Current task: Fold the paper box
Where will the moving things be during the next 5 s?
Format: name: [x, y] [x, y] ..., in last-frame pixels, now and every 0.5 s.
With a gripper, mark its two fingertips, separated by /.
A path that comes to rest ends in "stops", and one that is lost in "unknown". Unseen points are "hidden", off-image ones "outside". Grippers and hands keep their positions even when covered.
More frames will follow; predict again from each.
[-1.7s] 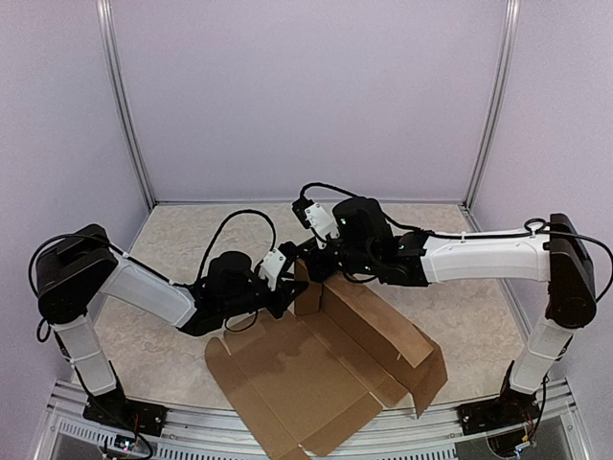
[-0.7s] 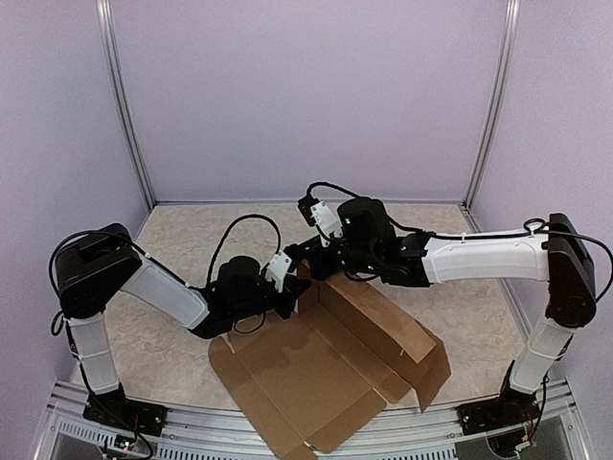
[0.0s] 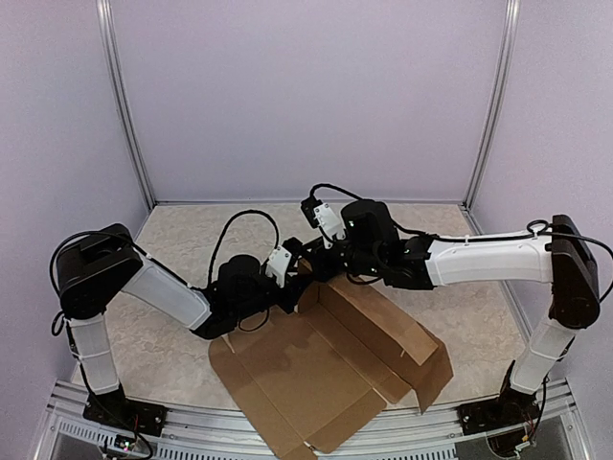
brown cardboard box: [325, 356] [331, 356] [331, 351] [327, 343] [324, 338] [321, 335] [322, 335] [329, 337] [338, 336] [345, 333] [327, 321]
robot's left gripper: [306, 271]/[313, 277] [314, 273]/[315, 274] [309, 273]/[310, 273] [283, 266]/[284, 267] [275, 268]/[276, 268] [270, 268]/[271, 268] [271, 269]/[272, 269] [277, 270]/[279, 270] [283, 272]/[284, 272] [283, 272]/[285, 272] [265, 261]/[266, 261]
robot's right gripper: [301, 252]/[301, 252] [304, 254]/[304, 254] [312, 254]/[313, 254] [349, 228]/[354, 225] [397, 255]/[397, 255] [409, 272]/[409, 272] [400, 275]/[400, 275] [392, 264]/[393, 264] [385, 242]/[385, 242] [373, 227]/[373, 227] [378, 237]/[378, 237]

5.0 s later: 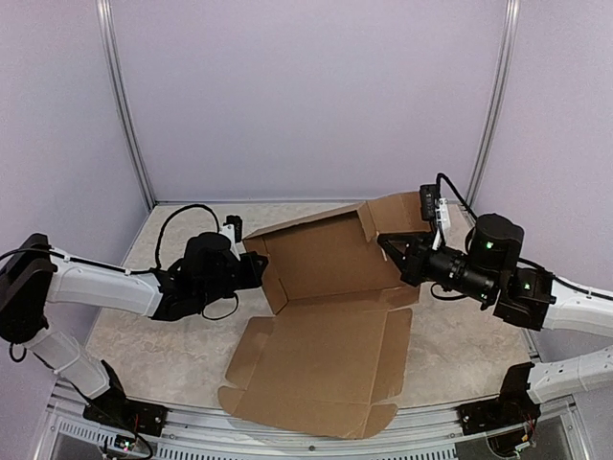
brown cardboard box: [326, 320] [311, 291] [299, 266] [298, 264] [297, 263] [296, 273] [298, 293] [296, 295] [285, 292] [275, 307] [266, 322]
robot's left gripper: [264, 260]/[265, 260] [242, 251]/[243, 250] [238, 240]/[238, 240] [240, 239]/[240, 239] [240, 239]/[241, 238] [238, 241]/[239, 240] [234, 247]/[234, 246] [230, 240]/[231, 240] [212, 232]/[212, 232] [203, 233]/[204, 233] [203, 237]/[204, 237]
robot's right gripper: [380, 238]/[380, 238] [401, 251]/[401, 251] [398, 260]/[398, 260] [378, 249]/[379, 249] [368, 242]/[368, 242] [353, 238]/[353, 238] [355, 260]/[355, 260] [381, 257]/[382, 256] [413, 272]/[420, 260] [411, 252]/[424, 235] [370, 267]/[381, 249]

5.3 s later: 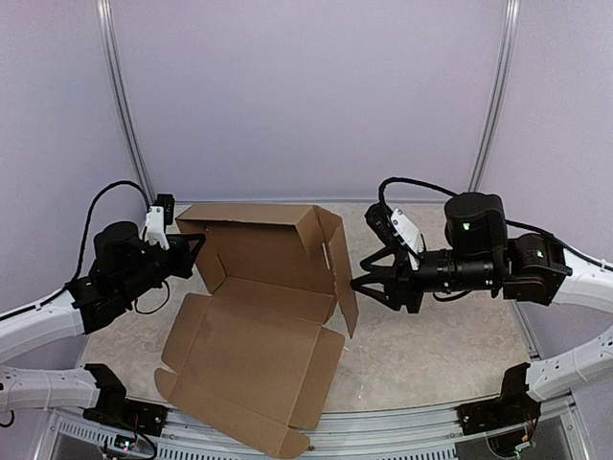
brown cardboard box: [260, 323] [255, 316] [261, 318] [269, 319] [273, 319] [272, 319] [272, 318] [269, 322] [271, 328] [273, 329] [276, 326]
robot's left gripper: [201, 236]/[202, 236] [195, 235]/[196, 235] [195, 245]/[196, 245] [195, 247]/[196, 247] [199, 253]/[200, 253] [198, 251]/[199, 251] [198, 249]/[199, 249] [198, 250]/[199, 250] [202, 255]/[203, 255] stops
robot's right gripper: [353, 284]/[362, 266] [329, 280]/[340, 263] [310, 268]/[326, 250] [310, 257]/[330, 242] [312, 254]/[330, 243] [328, 240]/[329, 239] [316, 247]/[330, 240] [311, 269]/[333, 256] [313, 289]/[338, 273] [320, 300]/[343, 284] [336, 283]/[339, 282]

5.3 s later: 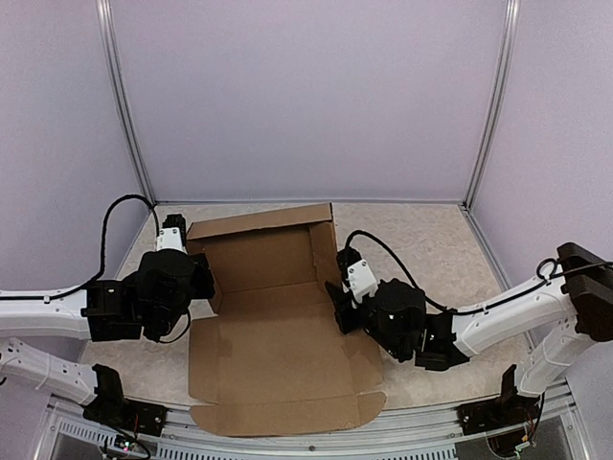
brown cardboard box: [278, 325] [280, 319] [283, 314] [284, 310] [284, 308] [283, 308] [282, 309] [283, 308] [282, 310] [284, 316] [292, 319]
robot's left gripper: [203, 257]/[204, 257] [200, 253]/[201, 253] [200, 252]/[201, 251] [200, 251]/[202, 251] [200, 251]/[201, 251] [198, 252]/[200, 252] [199, 253]/[201, 253] [204, 252]/[205, 252] [203, 253]/[207, 252] [199, 260]/[223, 258] [178, 268]/[212, 266]
robot's right gripper: [326, 285]/[340, 277] [321, 263]/[338, 253] [317, 253]/[338, 240] [315, 242]/[336, 230] [320, 227]/[331, 221] [328, 225]/[329, 224] [325, 228]/[326, 228] [329, 229]/[330, 228] [329, 234]/[331, 233] [327, 238]/[328, 238] [333, 237]/[334, 237]

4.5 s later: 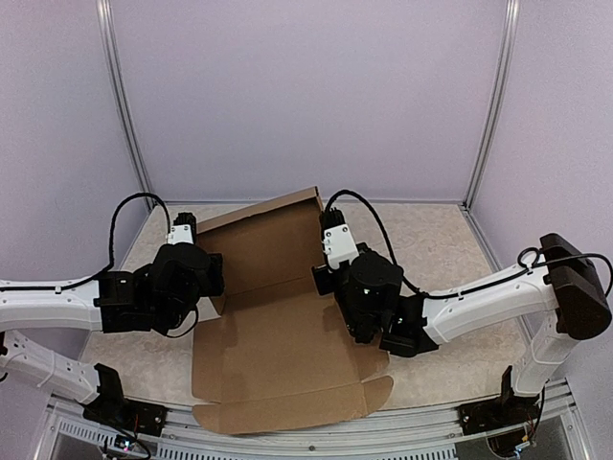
brown cardboard box: [284, 315] [290, 318] [313, 331] [312, 352] [303, 354] [297, 354] [302, 356] [307, 357] [313, 357] [318, 359] [319, 359]
robot's left gripper: [200, 259]/[221, 257] [182, 269]/[215, 266] [163, 249]/[194, 249] [214, 212]/[241, 216] [255, 238]/[272, 243] [260, 243]/[274, 247] [276, 258]/[287, 262] [288, 261]/[299, 265] [301, 265]/[312, 269] [314, 271]/[323, 275] [318, 275]/[326, 278]
robot's right gripper: [328, 238]/[329, 237] [331, 237]/[332, 237] [338, 248]/[339, 248] [318, 280]/[319, 280] [307, 279]/[308, 278] [301, 277]/[301, 276] [303, 281]/[303, 280] [307, 286]/[310, 283] [313, 291]/[319, 284] [318, 288]/[326, 280] [323, 283]/[325, 281]

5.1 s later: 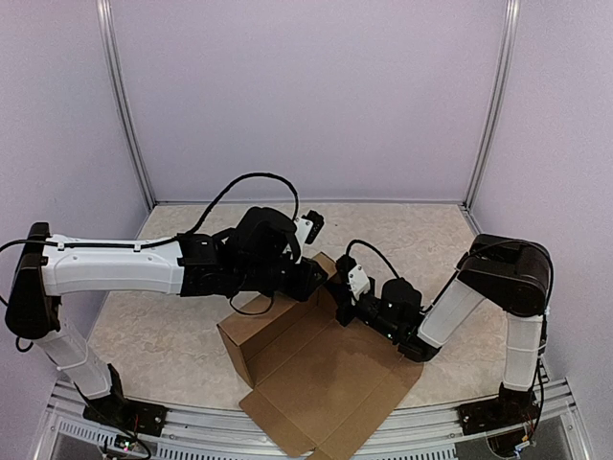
brown cardboard box: [319, 359] [317, 358] [318, 351] [330, 334] [390, 349] [394, 349] [365, 340] [353, 338] stops
robot's left gripper: [318, 275]/[326, 278] [296, 260]/[323, 270] [234, 229]/[265, 236] [197, 237]/[226, 243] [196, 242]/[222, 249] [210, 251]/[235, 260] [215, 255]/[240, 264] [218, 254]/[245, 264] [229, 248]/[254, 258] [276, 251]/[296, 273] [313, 272]/[322, 294]
robot's right gripper: [324, 282]/[325, 281] [323, 281]/[323, 280] [323, 270]/[323, 270] [305, 244]/[305, 243] [338, 277]/[338, 276] [340, 293]/[340, 292] [331, 295]/[332, 279] [319, 244]/[326, 224] [352, 204]/[370, 184] [428, 210]/[455, 196] [442, 255]/[470, 245]

